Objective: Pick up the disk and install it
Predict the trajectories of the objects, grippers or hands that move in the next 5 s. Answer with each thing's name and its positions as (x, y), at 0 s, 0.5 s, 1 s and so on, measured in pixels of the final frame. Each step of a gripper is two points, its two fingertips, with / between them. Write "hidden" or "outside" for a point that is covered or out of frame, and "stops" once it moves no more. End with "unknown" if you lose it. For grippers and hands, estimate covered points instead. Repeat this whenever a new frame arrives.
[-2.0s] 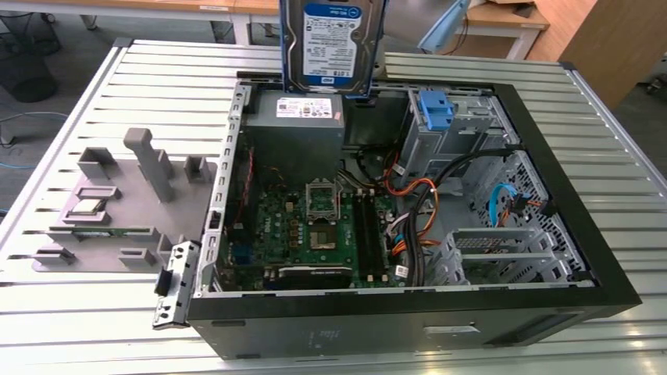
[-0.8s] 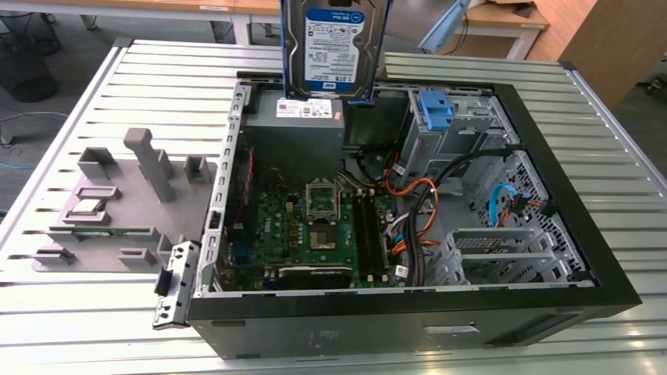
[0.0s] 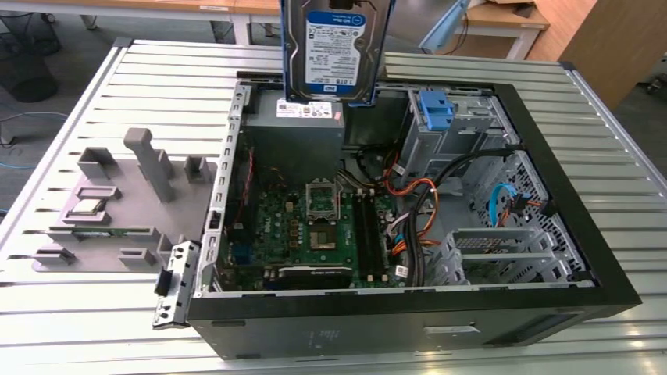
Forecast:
hard disk in blue caddy: (336, 39) (336, 39) (336, 41) (337, 42) (337, 42) (337, 43) (338, 45) (338, 45) (340, 45) (343, 45) (349, 46)
gripper: outside/(329, 12) outside/(329, 12) outside/(329, 12) outside/(330, 13) (329, 0)/(330, 14) (329, 1)/(330, 15) (330, 2)/(330, 16) (330, 3)/(330, 16) (330, 3)/(331, 16) (336, 3)/(337, 16) (343, 3)/(344, 16)

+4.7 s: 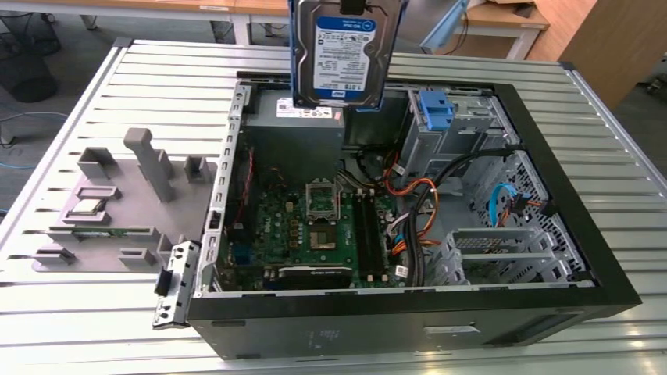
hard disk in blue caddy: (346, 45) (351, 46) (356, 49) (360, 52) (363, 56) (367, 60) (370, 65) (373, 70) (376, 75) (379, 80) (383, 86)
gripper: (339, 3)/(340, 16) (345, 3)/(346, 17) (349, 5)/(351, 19) (353, 8)/(354, 23) (357, 12)/(358, 27) (360, 17)/(362, 32) (364, 21)/(366, 37) (367, 26)/(370, 42) (370, 30)/(373, 47) (374, 35)/(377, 52) (377, 40)/(380, 58)

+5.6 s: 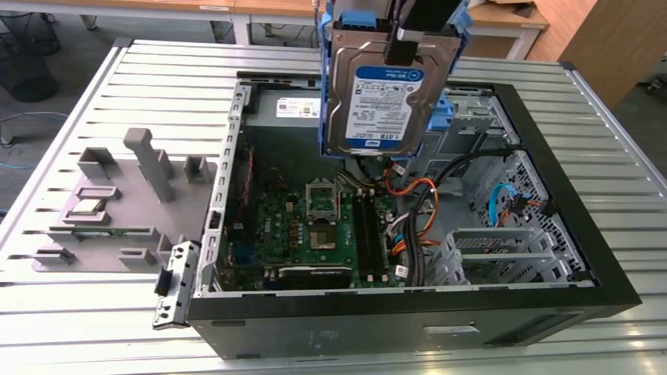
hard disk in blue caddy: (387, 93) (391, 99) (395, 106) (399, 111) (401, 114) (405, 115) (412, 115) (422, 115) (433, 116) (443, 116) (453, 117)
gripper: (382, 47)/(385, 65) (386, 53)/(390, 72) (390, 59)/(394, 79) (394, 64)/(398, 85) (397, 67)/(401, 88) (400, 67)/(405, 88) (410, 67)/(415, 87) (422, 67)/(428, 87) (434, 67)/(440, 87) (445, 66)/(452, 87) (455, 66)/(462, 86)

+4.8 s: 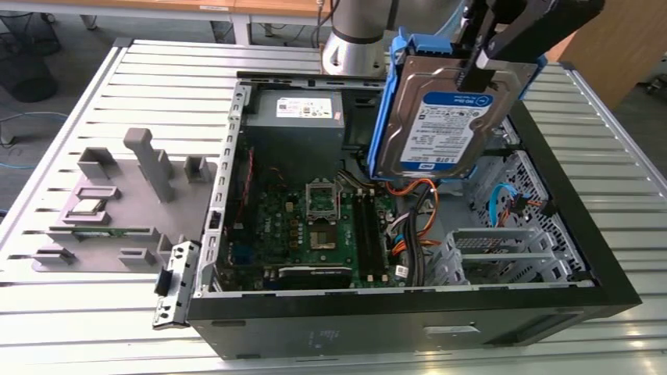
hard disk in blue caddy: (449, 117) (455, 117) (455, 117) (458, 118) (460, 119) (461, 121) (462, 121) (462, 122) (464, 124) (466, 127) (469, 132)
gripper: (451, 66)/(459, 87) (456, 66)/(464, 86) (457, 66)/(465, 87) (459, 67)/(467, 88) (462, 69)/(470, 89) (463, 69)/(471, 90) (463, 69)/(471, 90) (464, 70)/(472, 91) (465, 72)/(474, 93) (468, 76)/(476, 97) (472, 81)/(480, 103)

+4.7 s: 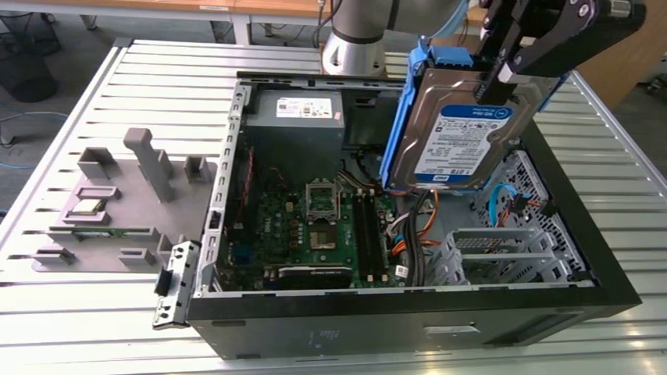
hard disk in blue caddy: (467, 128) (471, 134) (474, 140) (478, 146) (481, 153) (484, 159) (490, 160) (501, 161) (515, 161) (526, 162) (530, 163)
gripper: (469, 78)/(478, 99) (473, 84)/(482, 106) (477, 89)/(486, 112) (481, 96)/(491, 119) (485, 102)/(495, 126) (488, 107)/(498, 132) (494, 108)/(505, 133) (508, 108)/(520, 133) (526, 107)/(539, 132) (540, 107)/(553, 132) (540, 108)/(554, 133)

